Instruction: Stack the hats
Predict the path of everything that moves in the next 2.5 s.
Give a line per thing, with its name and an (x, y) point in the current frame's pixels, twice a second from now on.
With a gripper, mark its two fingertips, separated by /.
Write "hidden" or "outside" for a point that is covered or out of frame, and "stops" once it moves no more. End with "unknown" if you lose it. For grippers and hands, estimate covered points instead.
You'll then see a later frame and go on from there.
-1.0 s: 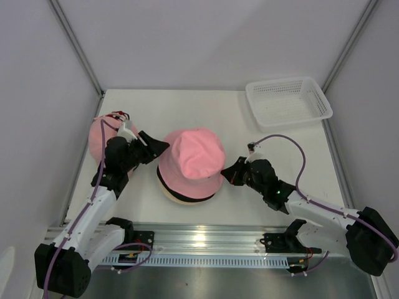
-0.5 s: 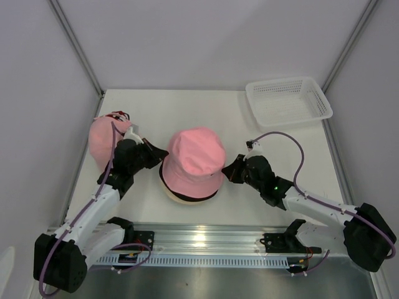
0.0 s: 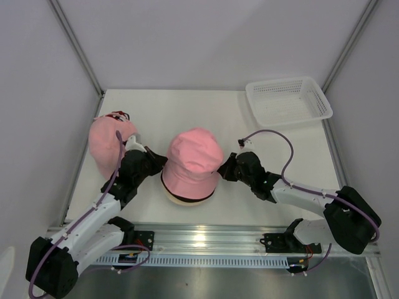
pink bucket hat: (193, 163) (196, 160) (197, 149) (198, 139) stops
black bucket hat: (190, 171) (195, 167) (197, 155) (198, 146) stops
beige bucket hat: (190, 175) (194, 172) (197, 161) (198, 151) stops
robot's left gripper: (165, 159)/(165, 159) (169, 159)/(169, 159) (169, 147)/(169, 147) (164, 142)/(168, 141) (121, 115)/(145, 109) (112, 167)/(135, 168)
robot's right gripper: (219, 169)/(219, 169) (224, 163)/(224, 163) (226, 148)/(226, 148) (223, 136)/(237, 137) (270, 90)/(293, 95) (282, 148)/(305, 154)

